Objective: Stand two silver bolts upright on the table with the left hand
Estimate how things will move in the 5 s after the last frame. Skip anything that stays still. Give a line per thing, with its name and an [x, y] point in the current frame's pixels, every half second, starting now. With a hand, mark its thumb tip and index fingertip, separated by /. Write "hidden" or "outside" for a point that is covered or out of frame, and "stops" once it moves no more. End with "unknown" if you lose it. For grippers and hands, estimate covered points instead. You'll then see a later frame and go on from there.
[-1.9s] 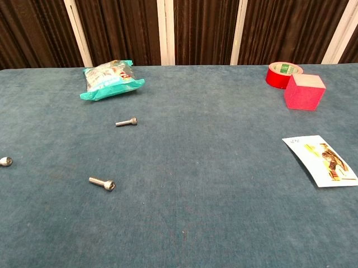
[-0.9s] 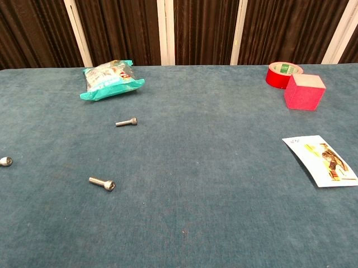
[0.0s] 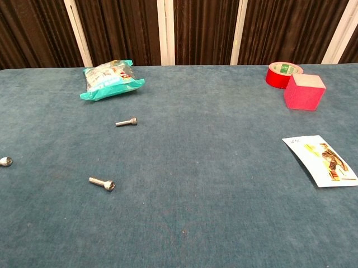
silver bolt: [1, 162] [1, 162] [1, 162] [1, 162] [1, 162] [1, 162] [0, 162] [2, 161] [1, 153] hidden hidden

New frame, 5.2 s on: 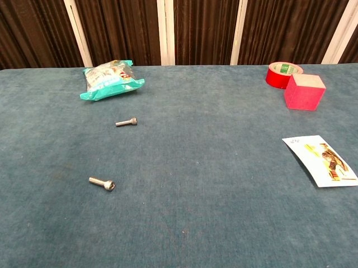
left robot hand: outside outside outside outside [11, 132]/[34, 108] [60, 176]/[83, 152] [82, 183]/[97, 166] [87, 185]/[100, 170] [88, 187]/[96, 176] [91, 184]/[95, 175] [92, 184]/[97, 177]

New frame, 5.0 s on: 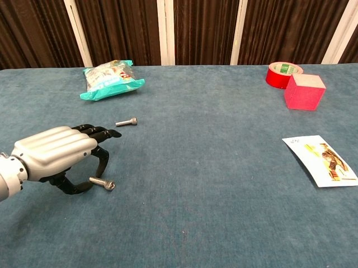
silver bolt: [103, 184] [100, 182] [94, 164] [89, 165] [101, 171] [113, 178] [120, 181] stops
left robot hand: [92, 184]/[97, 177] [90, 179]/[94, 173] [82, 159]/[88, 154] [79, 159]/[86, 154] [92, 165]/[99, 160] [106, 173]/[113, 167] [113, 176]/[123, 170] [111, 173]/[138, 159] [97, 139]/[118, 118] [74, 112]/[85, 91] [92, 111]/[97, 96]

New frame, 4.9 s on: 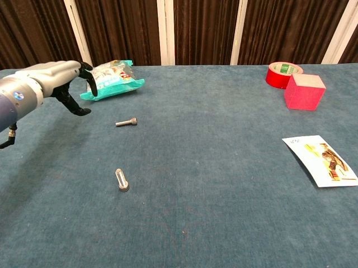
silver bolt: [127, 122] [127, 122] [127, 122] [127, 122] [127, 122] [127, 122] [127, 120] [120, 116] stops
left robot hand: [89, 111]/[95, 95] [105, 116]/[109, 103] [109, 122]/[112, 109] [113, 128]/[116, 116] [117, 129]/[119, 120] [120, 127]/[121, 120] [118, 122]/[121, 116] [114, 116]/[117, 111] [115, 118]/[119, 113] [116, 116]/[119, 111] [116, 116]/[119, 108]

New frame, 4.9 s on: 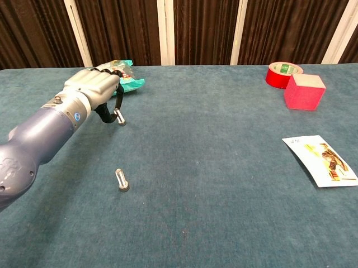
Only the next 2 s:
left robot hand: [115, 116]/[117, 109] [120, 114]/[126, 100] [107, 76]/[119, 49] outside outside

